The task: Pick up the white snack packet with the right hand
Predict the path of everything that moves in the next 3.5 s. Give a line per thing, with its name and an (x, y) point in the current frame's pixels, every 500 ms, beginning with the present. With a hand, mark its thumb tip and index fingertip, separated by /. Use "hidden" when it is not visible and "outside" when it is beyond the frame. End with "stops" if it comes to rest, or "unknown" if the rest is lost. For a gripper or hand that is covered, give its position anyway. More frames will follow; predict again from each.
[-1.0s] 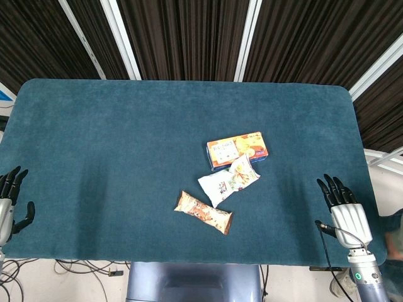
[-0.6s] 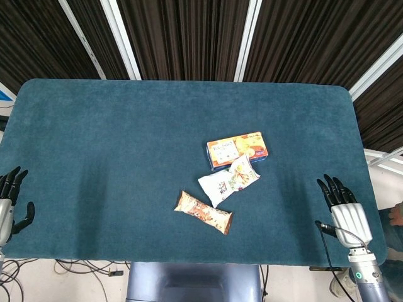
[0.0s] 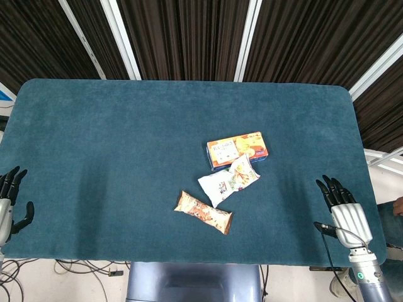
white snack packet: (229, 181) (229, 181) (229, 181) (229, 181) (229, 181) (230, 179) (237, 182) (251, 174)
right robot hand: (314, 223)/(316, 180) (301, 213)/(294, 169) (252, 203)/(235, 163) (232, 201)/(218, 165) (225, 198)/(215, 167) (225, 197)/(220, 164) (234, 195)/(228, 172) (247, 186)/(240, 159)

